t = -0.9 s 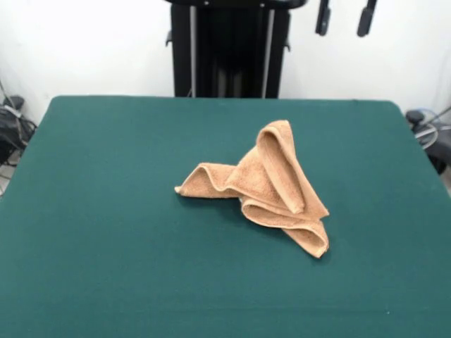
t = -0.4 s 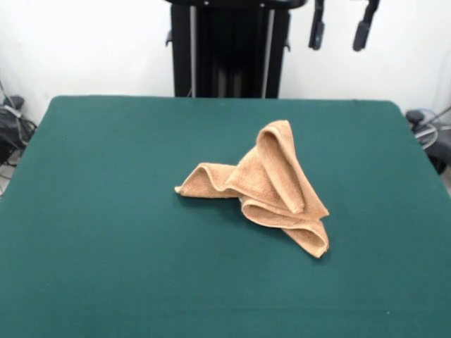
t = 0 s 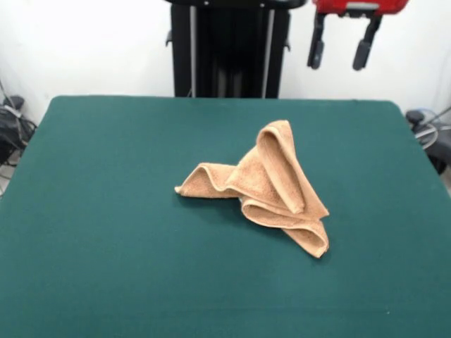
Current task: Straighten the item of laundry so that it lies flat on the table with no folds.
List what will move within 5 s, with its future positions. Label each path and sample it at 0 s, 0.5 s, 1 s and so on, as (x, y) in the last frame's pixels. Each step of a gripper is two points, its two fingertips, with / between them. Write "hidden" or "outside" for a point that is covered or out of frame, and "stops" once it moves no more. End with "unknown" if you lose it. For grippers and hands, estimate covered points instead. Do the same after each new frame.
gripper: (355, 43)/(324, 42) (354, 64)/(322, 63) (355, 92)/(322, 91) (356, 117)/(322, 117) (337, 119)/(302, 119) (308, 120)/(273, 119) (301, 120)/(266, 118) (301, 119)/(266, 118) (300, 123)/(266, 122) (297, 139)/(264, 138) (295, 152)/(264, 151)

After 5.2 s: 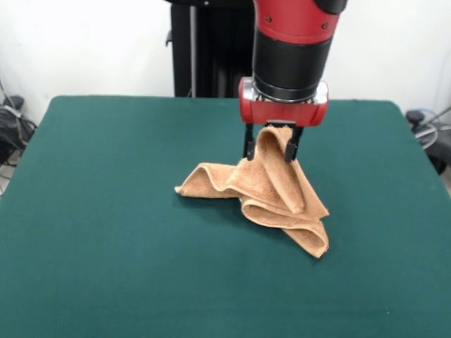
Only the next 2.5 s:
gripper: (283, 161)/(253, 161) (282, 163)/(253, 162) (282, 160)/(255, 159) (286, 154)/(258, 154) (296, 149)/(269, 149) (304, 145)/(277, 145)

